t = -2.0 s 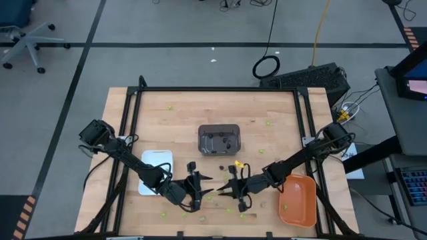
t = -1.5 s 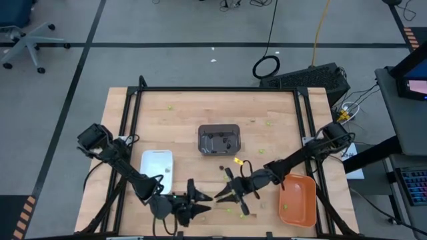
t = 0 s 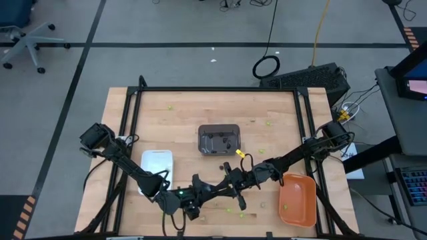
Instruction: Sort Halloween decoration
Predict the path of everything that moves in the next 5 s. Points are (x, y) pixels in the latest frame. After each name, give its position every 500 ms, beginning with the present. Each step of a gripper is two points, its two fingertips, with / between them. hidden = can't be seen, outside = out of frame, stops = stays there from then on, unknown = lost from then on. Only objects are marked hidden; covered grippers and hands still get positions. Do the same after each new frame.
robot's right gripper: (213, 193)/(212, 192) (213, 193)/(212, 192) (212, 192)/(211, 186) (214, 196)/(211, 183) (242, 192)/(240, 179) (254, 204)/(250, 191) (259, 211)/(258, 198) (269, 222)/(268, 210) (277, 225)/(275, 213) (277, 223)/(275, 213) (278, 221)/(277, 215)

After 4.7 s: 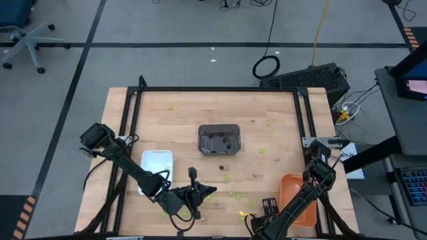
robot's left gripper: (217, 188)/(217, 189) (217, 188)/(217, 189) (217, 188)/(217, 189) (217, 188)/(217, 188) (217, 188)/(217, 189) (217, 188)/(217, 189) (217, 188)/(217, 189) (217, 188)/(217, 189) (217, 188)/(217, 189) (210, 192)/(210, 193) (187, 188)/(187, 188)
robot's right gripper: (277, 222)/(275, 213) (277, 221)/(276, 217) (275, 220)/(274, 219) (279, 223)/(277, 214) (283, 225)/(281, 217) (285, 225)/(281, 218) (284, 223)/(282, 218) (283, 221)/(282, 220) (262, 220)/(261, 218) (226, 217)/(225, 216) (199, 208)/(199, 207)

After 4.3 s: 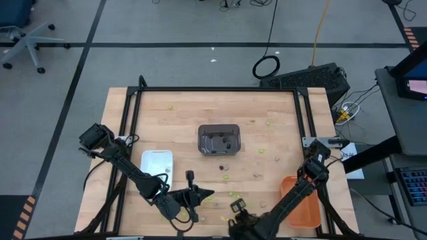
small grey decoration: hidden hidden hidden (171, 182) (167, 168) (157, 165) (149, 164) stops
robot's left gripper: (214, 192)/(214, 192) (197, 194)/(197, 194) (181, 187)/(181, 188) (170, 201)/(170, 201) (168, 201)/(168, 202) (168, 200)/(168, 200) (174, 194)/(174, 194) (189, 196)/(190, 200) (194, 201)/(194, 209) (194, 201)/(194, 209) (192, 197)/(193, 204)
robot's right gripper: (239, 218)/(239, 216) (207, 211)/(207, 210) (187, 202)/(186, 200) (171, 183)/(171, 181) (165, 167)/(165, 166) (166, 169)/(168, 160) (192, 187)/(190, 176) (222, 213)/(220, 204) stops

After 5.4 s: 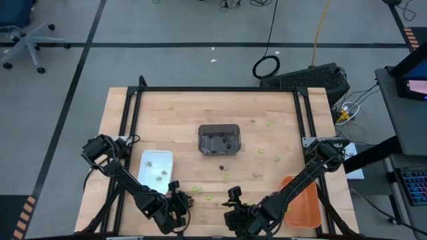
small black decoration: (191, 201) (193, 201) (194, 200) (195, 199) (196, 198) (197, 197) (199, 198) (205, 193) (212, 169) hidden hidden
robot's left gripper: (192, 197)/(193, 204) (192, 196)/(193, 203) (193, 197)/(193, 200) (196, 198)/(197, 200) (197, 196)/(197, 199) (198, 197)/(197, 198) (199, 196)/(197, 198) (206, 194)/(205, 197) (214, 161)/(214, 163) (218, 140)/(218, 142) (213, 133)/(215, 138)
robot's right gripper: (224, 214)/(223, 205) (224, 214)/(223, 205) (224, 214)/(223, 205) (224, 213)/(223, 205) (224, 213)/(223, 205) (225, 213)/(223, 205) (225, 213)/(223, 205) (225, 213)/(223, 205) (226, 213)/(224, 205) (236, 204)/(235, 197) (236, 200)/(236, 192)

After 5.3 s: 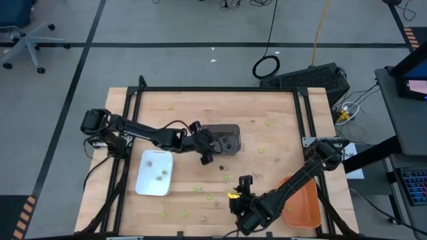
robot's left gripper: (212, 137)/(215, 145) (208, 163)/(209, 172) (203, 186)/(203, 196) stops
robot's right gripper: (234, 195)/(234, 188) (230, 190)/(231, 183) (228, 185)/(229, 180) (228, 184)/(229, 178) (227, 182)/(229, 176) (226, 181)/(228, 175) (226, 180)/(227, 178) (227, 182)/(227, 182) (231, 195)/(231, 195) (232, 200)/(232, 198) (232, 199)/(232, 192)

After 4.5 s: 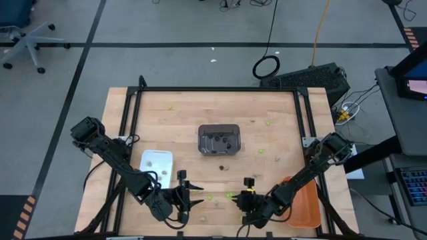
robot's right gripper: (232, 200)/(232, 198) (232, 199)/(232, 192) (232, 193)/(232, 193) (233, 197)/(233, 197) (232, 207)/(232, 207) (232, 201)/(232, 201) stops

